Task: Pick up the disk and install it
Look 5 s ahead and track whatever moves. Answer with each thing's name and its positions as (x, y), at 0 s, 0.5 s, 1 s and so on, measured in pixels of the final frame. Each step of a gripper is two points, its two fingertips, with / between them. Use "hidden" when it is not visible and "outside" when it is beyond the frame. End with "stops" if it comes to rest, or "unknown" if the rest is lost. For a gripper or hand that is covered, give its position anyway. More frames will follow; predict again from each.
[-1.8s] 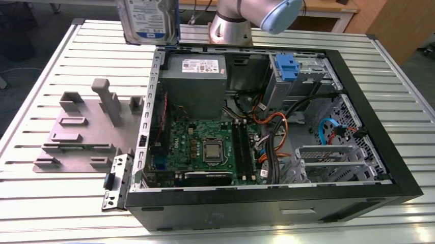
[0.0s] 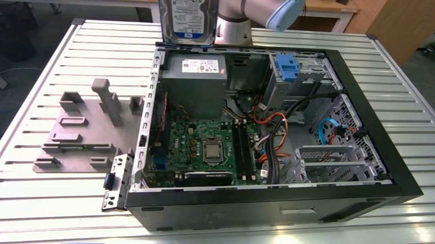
hard disk in blue caddy: (188, 10) (193, 11) (195, 11) (197, 13) (200, 15) (204, 17) (209, 18) (213, 19) (220, 19) (228, 19) (234, 19)

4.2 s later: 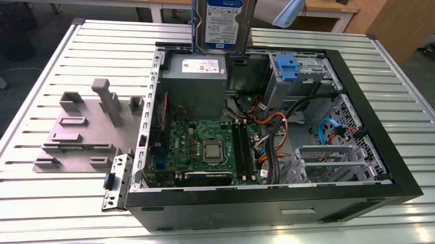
hard disk in blue caddy: (224, 19) (230, 19) (236, 19) (242, 19) (243, 20) (244, 21) (245, 23) (245, 23) (246, 24) (247, 26) (249, 29)
gripper: outside outside outside outside outside outside/(248, 2) outside/(248, 3) outside/(248, 3) outside/(249, 3) outside/(250, 5) (251, 1)/(253, 10)

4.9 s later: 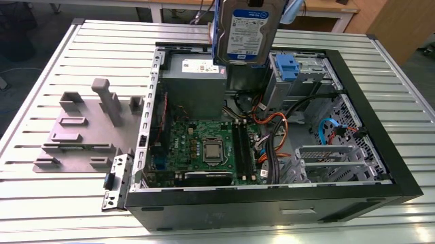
hard disk in blue caddy: (249, 28) (249, 30) (249, 30) (249, 30) (250, 31) (250, 33) (251, 34) (251, 35) (251, 36) (252, 39) (253, 44)
gripper: (251, 1)/(252, 9) (251, 2)/(253, 10) (251, 2)/(253, 10) (251, 2)/(253, 10) (251, 2)/(253, 10) (252, 4)/(254, 13) (253, 6)/(255, 15) (253, 6)/(255, 15) (253, 7)/(255, 16) (254, 11)/(257, 20) (256, 15)/(258, 25)

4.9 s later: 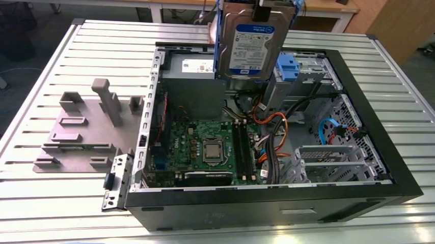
hard disk in blue caddy: (253, 43) (255, 48) (257, 53) (258, 59) (260, 65) (261, 71) (263, 76) (265, 82) (266, 87) (267, 92) (268, 97)
gripper: (256, 14)/(258, 24) (257, 19)/(260, 29) (259, 25)/(262, 35) (261, 31)/(264, 42) (263, 37)/(266, 49) (265, 43)/(269, 55) (267, 48)/(270, 61) (269, 53)/(272, 66) (270, 58)/(274, 72) (272, 62)/(275, 76) (273, 66)/(277, 81)

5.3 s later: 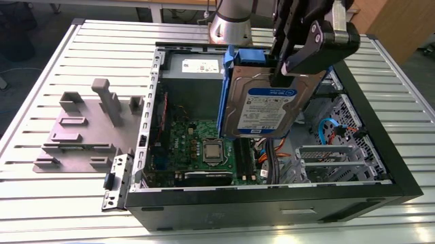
hard disk in blue caddy: (269, 100) (270, 105) (272, 109) (273, 113) (274, 116) (281, 116) (288, 116) (294, 117) (309, 117) (324, 117) (336, 117)
gripper: (274, 69)/(278, 84) (276, 74)/(280, 90) (278, 78)/(282, 95) (279, 82)/(283, 99) (280, 85)/(284, 102) (282, 85)/(286, 102) (292, 85)/(297, 102) (304, 85)/(310, 102) (318, 85)/(325, 101) (332, 84)/(339, 101) (345, 84)/(353, 101)

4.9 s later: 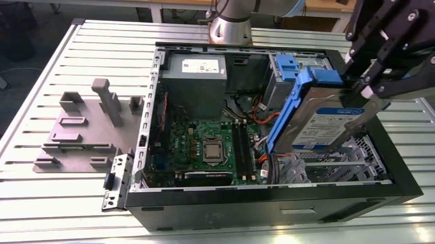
hard disk in blue caddy: (334, 117) (345, 117) (352, 117) (355, 117) (359, 117) (366, 117) (374, 117) (378, 118) (379, 119) (377, 121) (374, 123)
gripper: (343, 84)/(350, 101) (354, 84)/(363, 100) (364, 84)/(373, 100) (365, 84)/(374, 100) (368, 84)/(377, 100) (377, 84)/(387, 100) (385, 84)/(395, 100) (391, 84)/(401, 101) (390, 88)/(400, 104) (387, 91)/(397, 107) (387, 92)/(396, 108)

